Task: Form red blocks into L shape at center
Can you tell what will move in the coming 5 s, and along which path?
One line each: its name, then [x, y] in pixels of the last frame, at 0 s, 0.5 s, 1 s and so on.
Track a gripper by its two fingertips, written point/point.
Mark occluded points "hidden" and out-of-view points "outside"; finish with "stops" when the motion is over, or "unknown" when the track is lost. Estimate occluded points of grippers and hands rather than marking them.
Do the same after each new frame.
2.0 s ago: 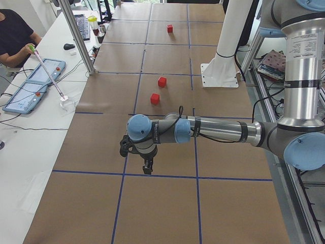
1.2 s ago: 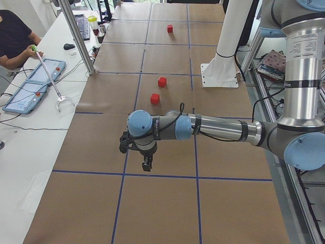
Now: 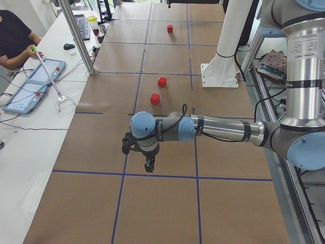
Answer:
red cube: [170, 28] [170, 28] [170, 28] [170, 28] [170, 28] [167, 32] [165, 36] [165, 46] [166, 60] [166, 66] [166, 68]
robot's right gripper: [170, 10]/[168, 7] [170, 20]/[168, 16] [172, 27]/[169, 23] [172, 30]/[169, 25] [171, 32]/[168, 28] [169, 32]/[168, 30] [165, 36]/[163, 34] [165, 51]/[164, 48] [166, 66]/[166, 63] [165, 70]/[165, 66] [164, 72]/[165, 68]

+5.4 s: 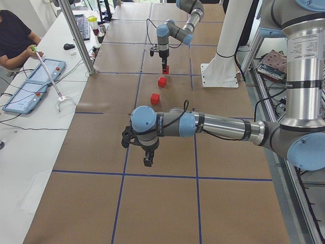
robot's left gripper: [151, 162]/[154, 144] [151, 162]/[154, 144] [151, 162]/[154, 144] [151, 162]/[154, 144] [150, 161]/[154, 143] [147, 152]/[153, 136] [144, 126]/[151, 112] [154, 98]/[160, 87] [158, 87]/[164, 77] stops
robot's right gripper: [165, 73]/[165, 69] [166, 74]/[166, 70] [166, 74]/[166, 70] [166, 75]/[166, 71] [165, 75]/[166, 68] [162, 61]/[163, 55] [164, 47]/[166, 43] [166, 43]/[167, 39] stops

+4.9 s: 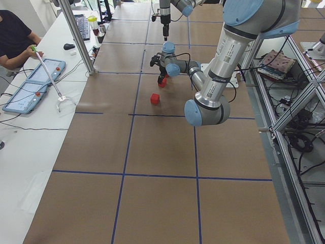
red cube: [162, 82] [162, 82] [160, 80] [158, 78] [156, 73] [155, 71] [158, 71] [160, 72] stops
robot's left gripper: [160, 84]/[165, 76] [158, 86]/[163, 79] [160, 85]/[163, 81] [156, 82]/[158, 78] [154, 76]/[156, 71] [154, 74]/[155, 70] [158, 75]/[159, 70] stops

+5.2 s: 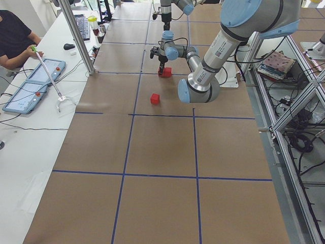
robot's left gripper: [160, 75]/[161, 71] [160, 75]/[162, 68] [156, 73]/[157, 65] [148, 80]/[151, 72] [145, 96]/[149, 87] [149, 103]/[152, 93] [153, 104]/[155, 94] [154, 103]/[156, 94] [155, 102]/[157, 94] [154, 102]/[156, 96] [151, 101]/[153, 96]
robot's right gripper: [167, 41]/[168, 37] [166, 41]/[168, 37] [165, 39]/[167, 35] [166, 34]/[168, 31] stops

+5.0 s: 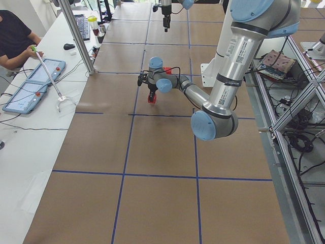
red cube: [152, 98] [152, 88] [153, 78] [154, 72] [156, 75] [160, 75] stops
robot's left gripper: [151, 101]/[153, 96] [149, 90]/[149, 84] [153, 76]/[149, 72] [158, 75]/[152, 72] [159, 76]/[153, 74] [164, 76]/[158, 75] [165, 79]/[158, 78] [165, 78]/[158, 77] stops

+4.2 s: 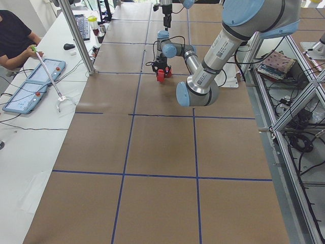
robot's left gripper: [164, 78]/[158, 77] [163, 77]/[157, 76] [163, 77]/[156, 76] [163, 77]/[156, 76] [163, 76]/[156, 76] [164, 76]/[158, 76] [164, 76]/[158, 75] [165, 75]/[156, 74] [166, 73]/[155, 72] [165, 68]/[154, 66] [163, 70]/[153, 65]

